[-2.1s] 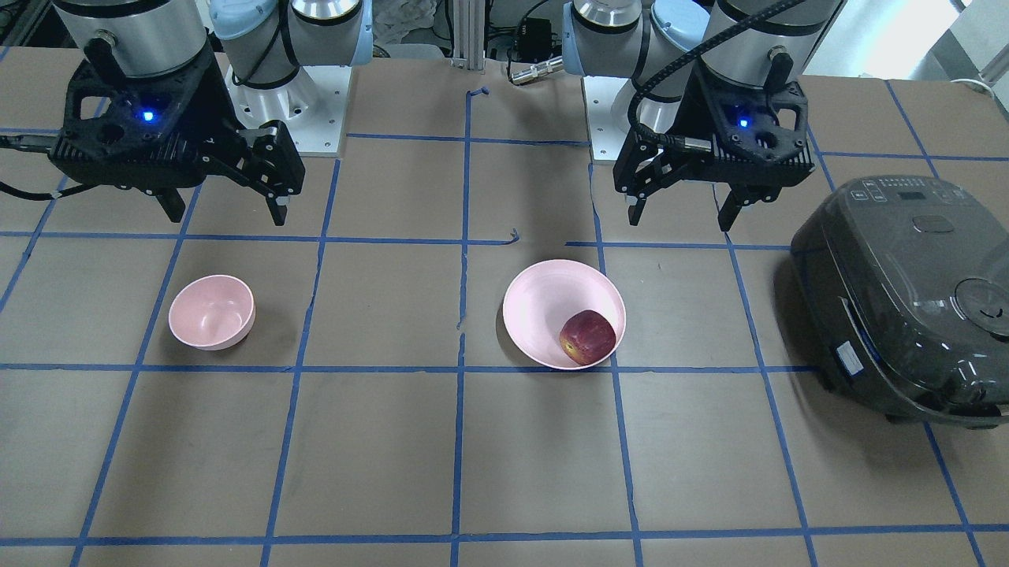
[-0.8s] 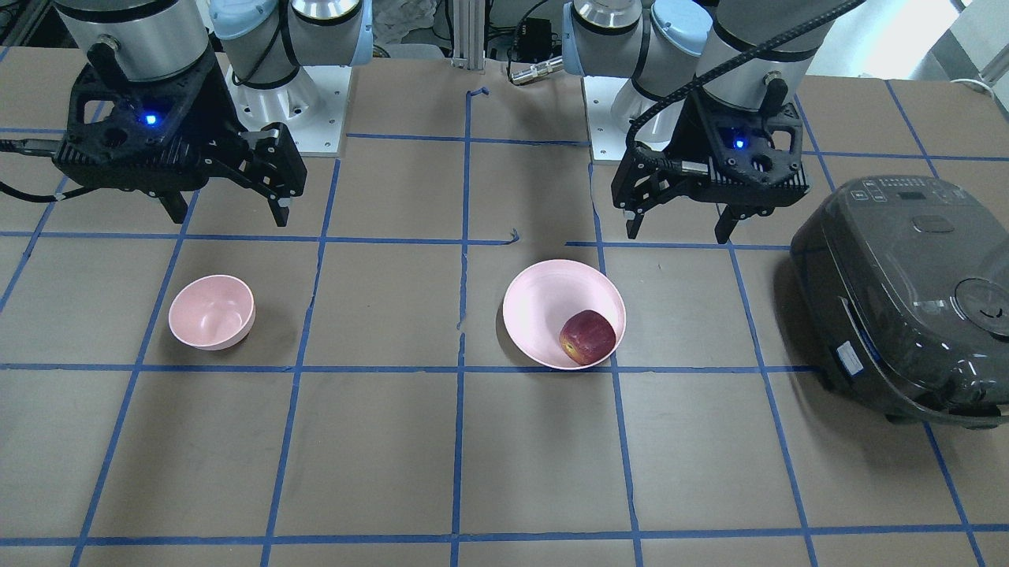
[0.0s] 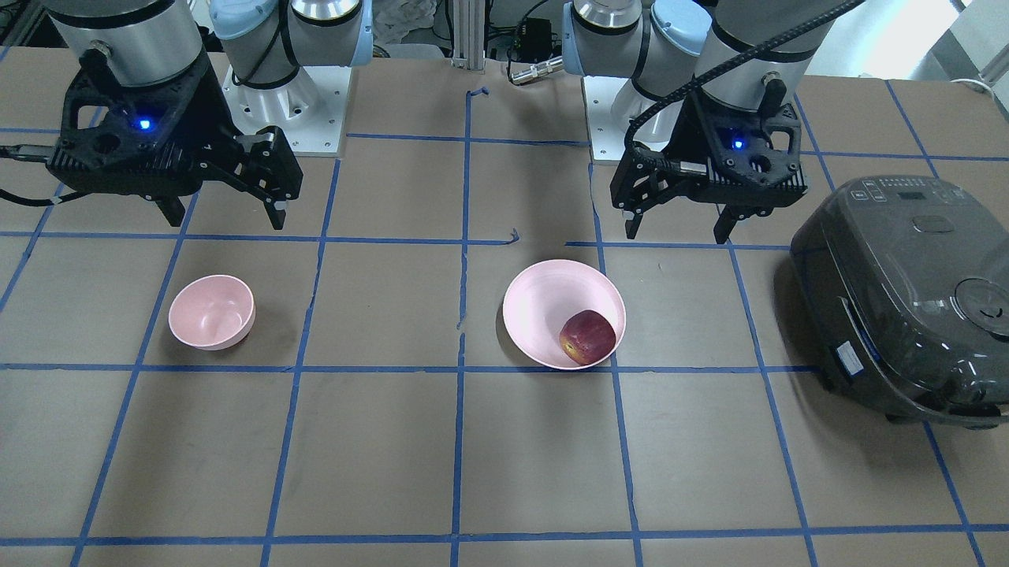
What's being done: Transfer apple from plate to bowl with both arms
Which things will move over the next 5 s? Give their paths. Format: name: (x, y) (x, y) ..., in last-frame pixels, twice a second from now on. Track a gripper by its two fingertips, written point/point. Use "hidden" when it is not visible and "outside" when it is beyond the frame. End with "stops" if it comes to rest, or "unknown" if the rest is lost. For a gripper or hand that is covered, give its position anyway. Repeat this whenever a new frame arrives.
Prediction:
small pink bowl: (211, 312) (211, 312) (211, 312) (211, 312) (211, 312) (211, 312) (211, 312) (211, 312) (213, 313) (215, 315) (260, 321)
robot's left gripper: (714, 239)/(634, 234) (712, 239)/(632, 234) (711, 239)/(632, 234) (711, 239)/(631, 234) (709, 240)/(630, 237) (681, 262)/(616, 278) (639, 290)/(593, 321) (614, 311)/(576, 347) (609, 319)/(571, 355) (604, 326)/(568, 359) (600, 334)/(571, 357)
robot's right gripper: (277, 221)/(184, 219) (263, 224)/(170, 221) (259, 224)/(167, 221) (259, 224)/(166, 221) (239, 232)/(145, 227) (87, 241)/outside (109, 256)/(24, 255) (193, 309)/(131, 308) (210, 319)/(166, 320) (189, 321)/(184, 322) (210, 328)/(206, 328)

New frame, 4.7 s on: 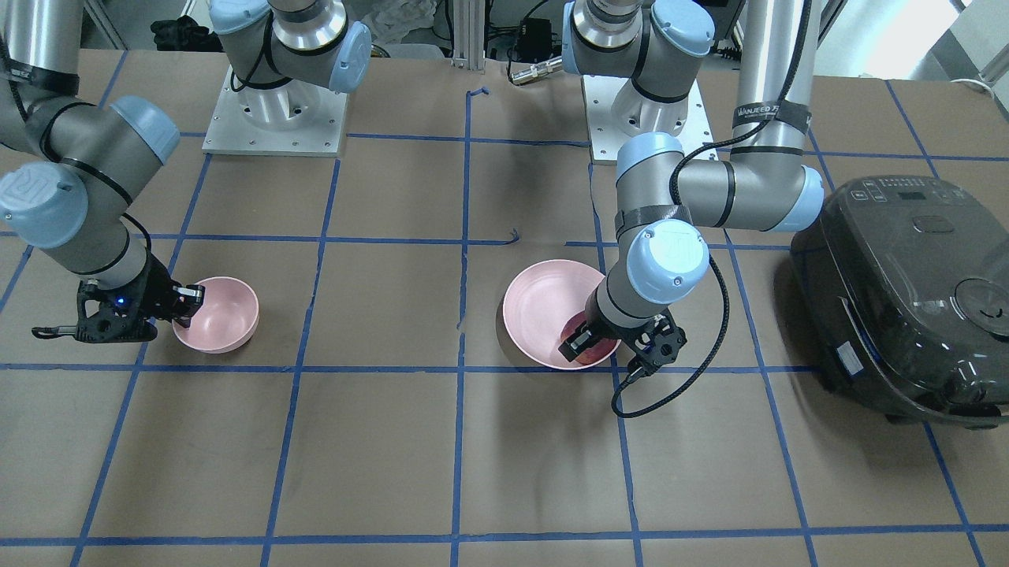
red apple: (588, 339) (595, 344) (586, 340) (563, 331) (529, 325) (496, 320) (452, 319) (405, 319) (383, 319) stops
small pink bowl: (216, 315) (290, 325) (347, 322) (381, 314) stops
robot's left gripper: (602, 328)/(569, 357) (604, 337)/(573, 358) (607, 337)/(570, 350) (582, 330)/(541, 333) (564, 326)/(521, 324) (525, 320)/(481, 318) (463, 315)/(419, 314) (408, 320)/(364, 322) (398, 314)/(356, 318) (413, 310)/(354, 316) (489, 318)/(428, 323)
robot's right gripper: (189, 322)/(185, 322) (244, 331)/(241, 331) (335, 319)/(332, 319) (352, 312)/(348, 312) (353, 321)/(311, 318) (314, 263)/(240, 255) (295, 214)/(212, 205) stops

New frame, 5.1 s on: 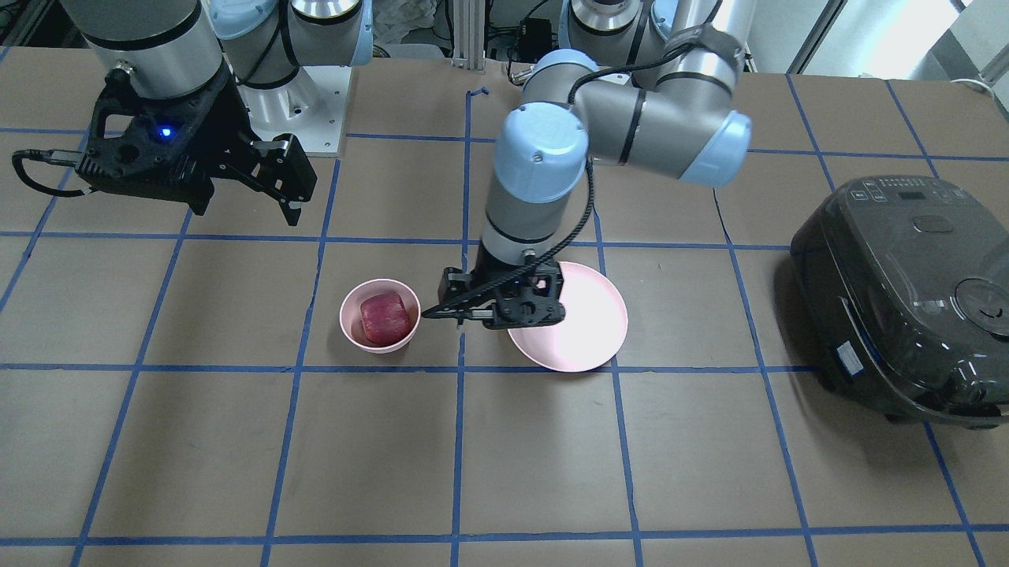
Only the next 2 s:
robot's left gripper: (520, 317)/(458, 322) (670, 263)/(597, 264) (731, 191)/(649, 192) (752, 201)/(673, 203) (748, 212)/(669, 214)

